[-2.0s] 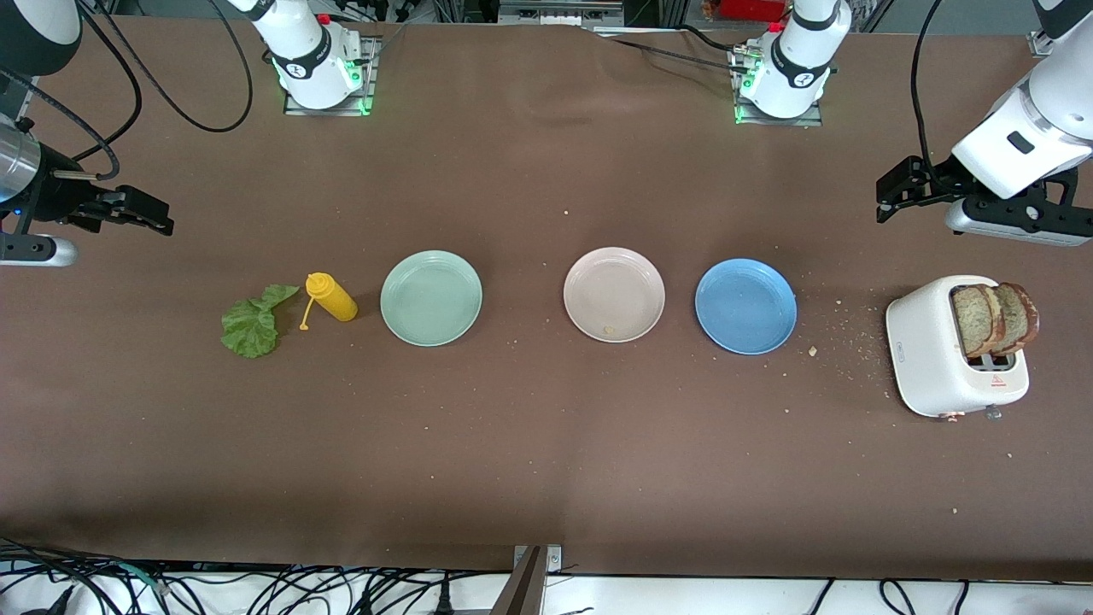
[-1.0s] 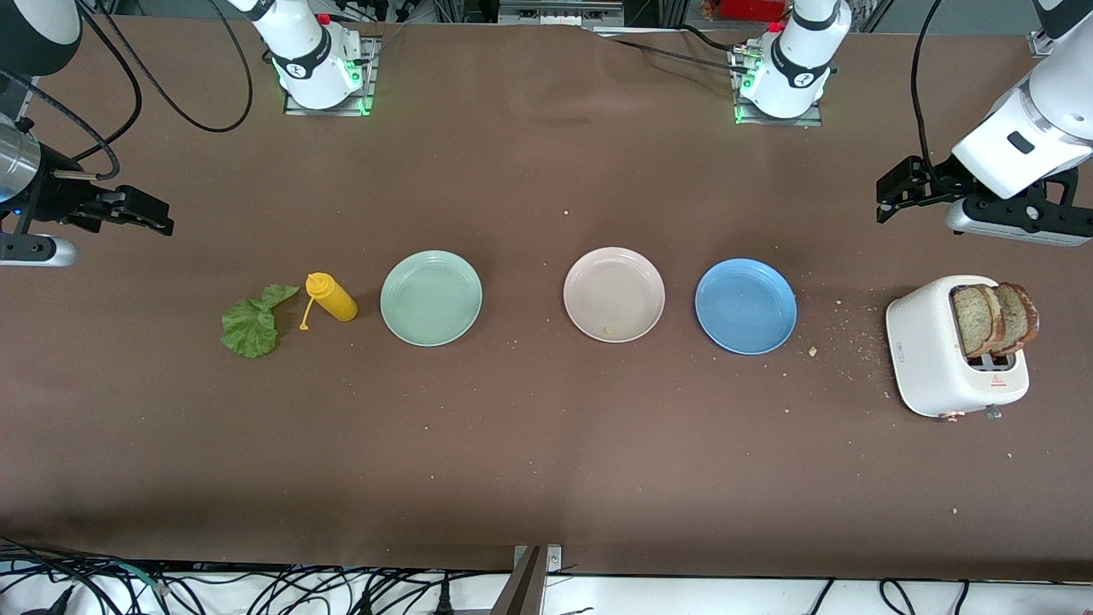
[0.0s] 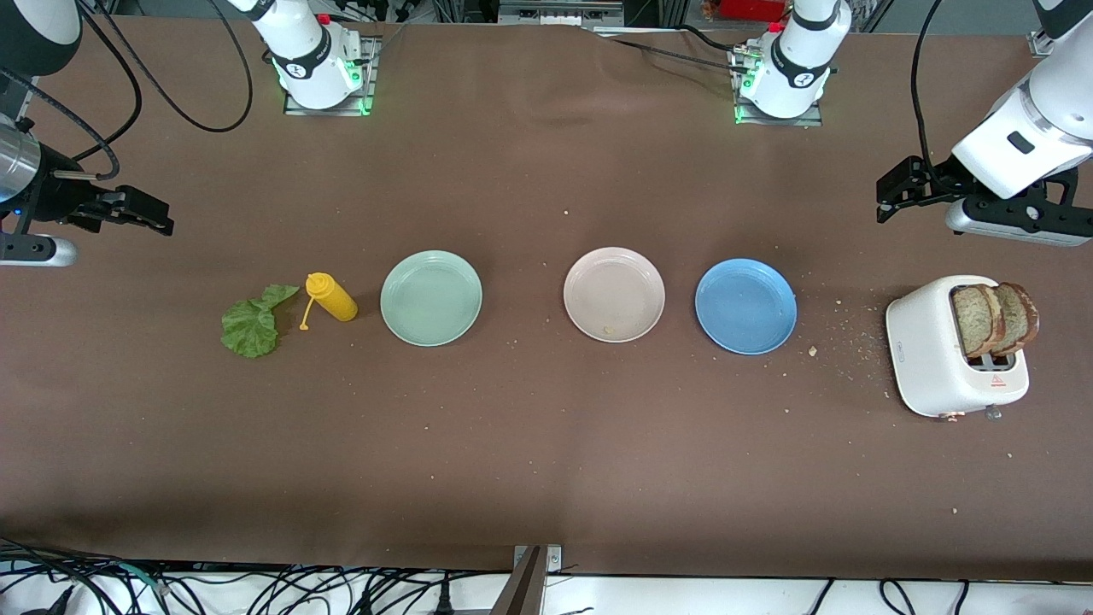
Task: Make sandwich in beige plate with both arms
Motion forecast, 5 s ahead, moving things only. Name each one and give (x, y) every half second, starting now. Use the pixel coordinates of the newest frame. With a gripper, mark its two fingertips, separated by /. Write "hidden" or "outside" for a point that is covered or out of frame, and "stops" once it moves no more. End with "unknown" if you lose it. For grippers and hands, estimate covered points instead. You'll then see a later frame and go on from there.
brown bread slice: (975, 321) (975, 321) (975, 321) (975, 321) (975, 321) (975, 321) (975, 321) (980, 320) (994, 315) (966, 310) (868, 299)
robot's left gripper: (882, 216)/(952, 227) (882, 216)/(952, 227) (894, 225)/(963, 233) (943, 271)/(1006, 274) (1008, 336)/(1079, 342) (977, 329)/(1035, 333) (966, 320)/(1006, 322) (981, 319)/(989, 319) (1015, 305)/(1021, 305) (994, 289)/(1001, 290) (889, 277)/(895, 279)
robot's right gripper: (101, 227)/(167, 229) (109, 232)/(174, 235) (108, 235)/(173, 238) (103, 235)/(169, 238) (103, 235)/(169, 238) (103, 235)/(168, 238) (114, 249)/(178, 250) (166, 292)/(223, 270) (175, 327)/(207, 283) (206, 342)/(223, 294) (237, 349)/(242, 302)

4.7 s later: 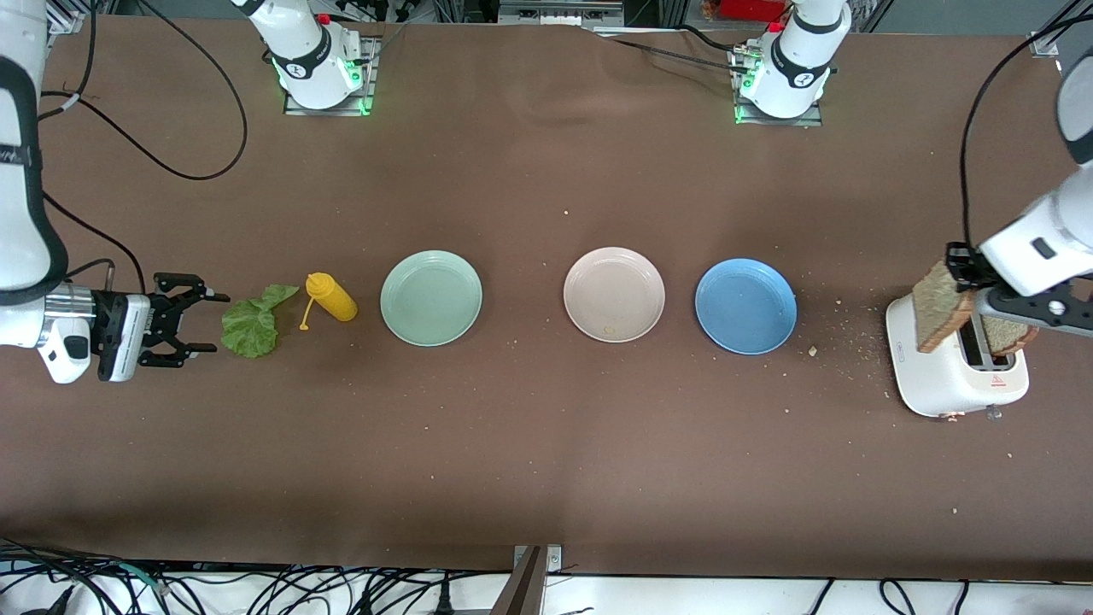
brown bread slice: (941, 306) (835, 294) (726, 270) (655, 276) (622, 295) (610, 292) (613, 297) stops
yellow mustard bottle: (331, 297) (331, 297) (331, 297) (331, 297) (331, 297) (332, 298) (337, 309) (340, 313) (364, 314) (432, 305) (498, 282)
robot's left gripper: (964, 285)/(970, 287) (849, 274)/(854, 276) (735, 256)/(739, 257) (659, 283)/(662, 284) (639, 298)/(642, 300) (625, 293)/(629, 296) (622, 290)/(644, 310) (645, 295)/(673, 326) (748, 291)/(786, 326) (826, 269)/(877, 305) (865, 241)/(929, 265)
robot's right gripper: (215, 345)/(227, 300) (250, 350)/(254, 303) (288, 337)/(282, 290) (311, 324)/(301, 281) (329, 320)/(318, 278) (348, 321)/(337, 281) (350, 315)/(347, 300) (347, 309)/(346, 305) (354, 312)/(354, 308) (422, 292)/(423, 287) (490, 270)/(491, 266)

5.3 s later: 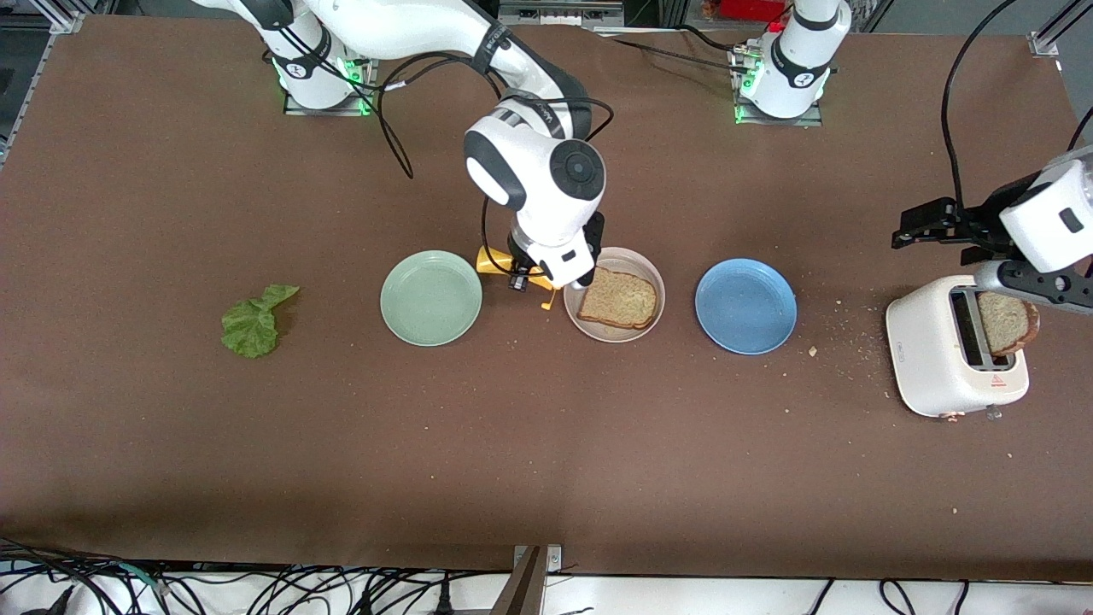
yellow mustard bottle: (516, 268) (541, 270) (543, 270) (529, 288) (513, 306) (446, 300) (381, 292) (351, 284) (348, 284) (345, 290) (339, 291)
robot's right gripper: (513, 272)/(514, 269) (533, 277)/(532, 273) (535, 278)/(534, 274) (522, 283)/(522, 280) (502, 296)/(504, 292) (449, 291)/(450, 288) (389, 287)/(387, 283) (362, 280)/(360, 276) (359, 281)/(357, 278) (361, 286)/(360, 284) (352, 292)/(350, 288)

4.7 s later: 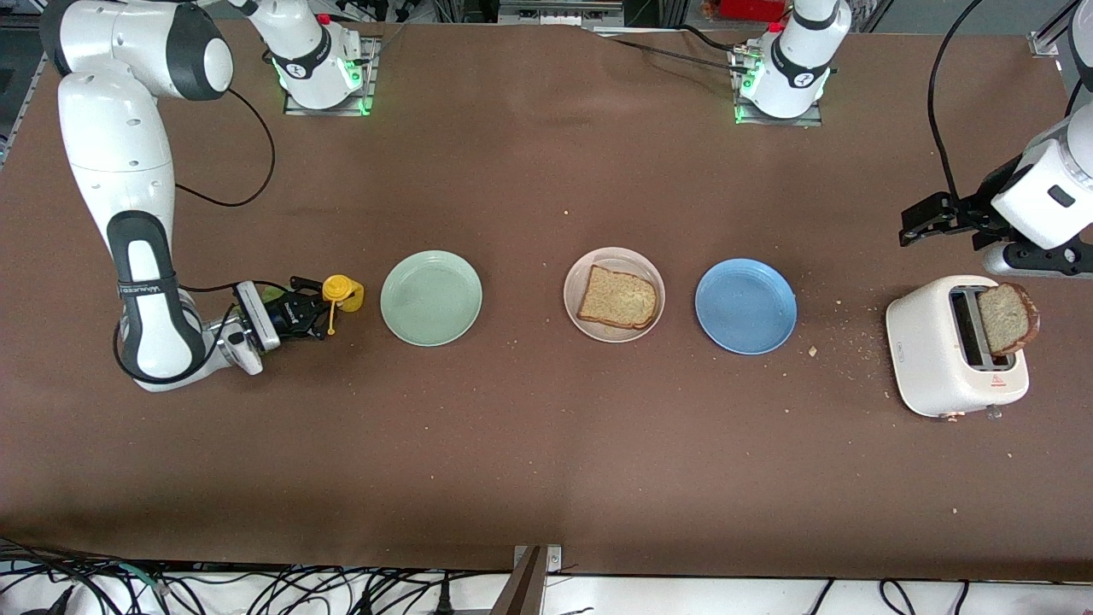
robot's right gripper: (354, 290)/(353, 288) (352, 298)/(346, 283) (314, 327)/(298, 284) (223, 350)/(219, 299) (179, 362)/(200, 311) (183, 337)/(228, 305) (177, 335)/(224, 304) (189, 330)/(241, 318) (221, 323)/(269, 323) (236, 313)/(281, 315) (250, 311)/(279, 313)

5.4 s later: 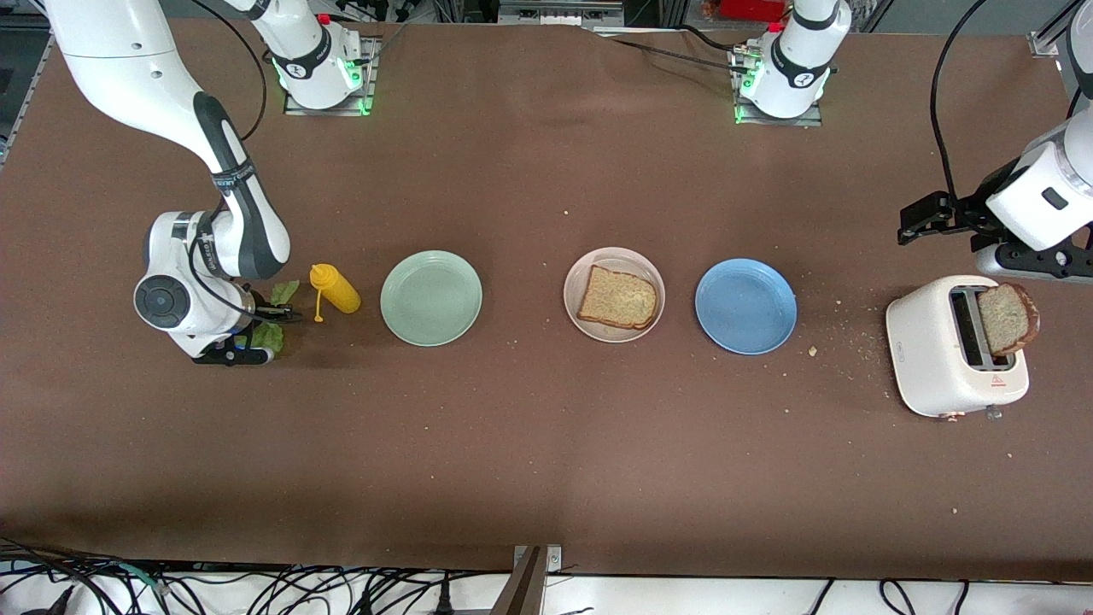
green lettuce leaf: (265, 319) (262, 309) (258, 296) (373, 266) (493, 290) (564, 306) (583, 304) (597, 300) (605, 299) stops
robot's left gripper: (902, 237)/(969, 244) (902, 237)/(969, 244) (902, 237)/(969, 244) (902, 237)/(969, 244) (903, 237)/(970, 244) (903, 237)/(970, 244) (903, 237)/(970, 244) (903, 237)/(970, 244) (903, 237)/(970, 244) (909, 238)/(976, 244) (933, 262)/(997, 263)
robot's right gripper: (270, 314)/(275, 314) (239, 309)/(242, 309) (252, 287)/(255, 286) (352, 256)/(355, 255) (479, 269)/(482, 268) (554, 290)/(557, 289) (588, 280)/(591, 279) (585, 285)/(588, 284) (590, 290)/(603, 283) (581, 290)/(623, 273) (547, 277)/(595, 266)

